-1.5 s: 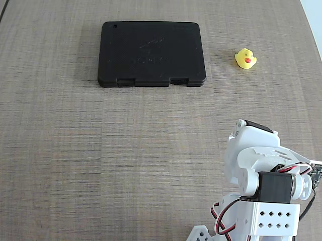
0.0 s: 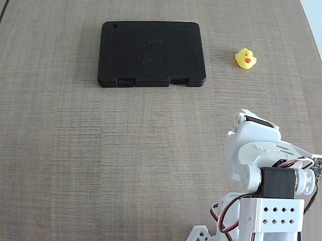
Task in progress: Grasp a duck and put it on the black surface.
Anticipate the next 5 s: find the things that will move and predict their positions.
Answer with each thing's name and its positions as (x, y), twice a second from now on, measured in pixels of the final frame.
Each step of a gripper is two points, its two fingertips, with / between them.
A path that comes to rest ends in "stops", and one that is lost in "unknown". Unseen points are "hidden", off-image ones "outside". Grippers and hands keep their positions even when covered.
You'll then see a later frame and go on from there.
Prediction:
yellow rubber duck: (246, 59) hidden hidden (246, 59) (246, 60) (246, 67) (246, 75) (192, 47) hidden hidden (147, 43)
gripper: (232, 129)/(236, 121) (236, 75)/(248, 41) (227, 60)/(235, 30) (242, 63)/(250, 38) (239, 76)/(246, 53) (239, 75)/(242, 67) (239, 79)/(241, 72) (199, 41)/(199, 32) (148, 45)/(147, 35) (143, 53)/(141, 45) (165, 48)/(164, 32)

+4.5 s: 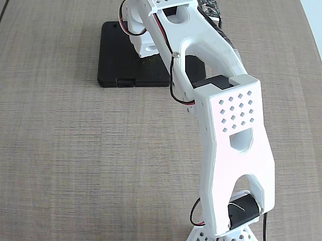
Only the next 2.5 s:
gripper: (143, 53)/(141, 45) (165, 48)/(164, 32) (229, 61)/(230, 54) (230, 113)/(230, 113) (224, 122)/(224, 122) (229, 124)/(229, 123)

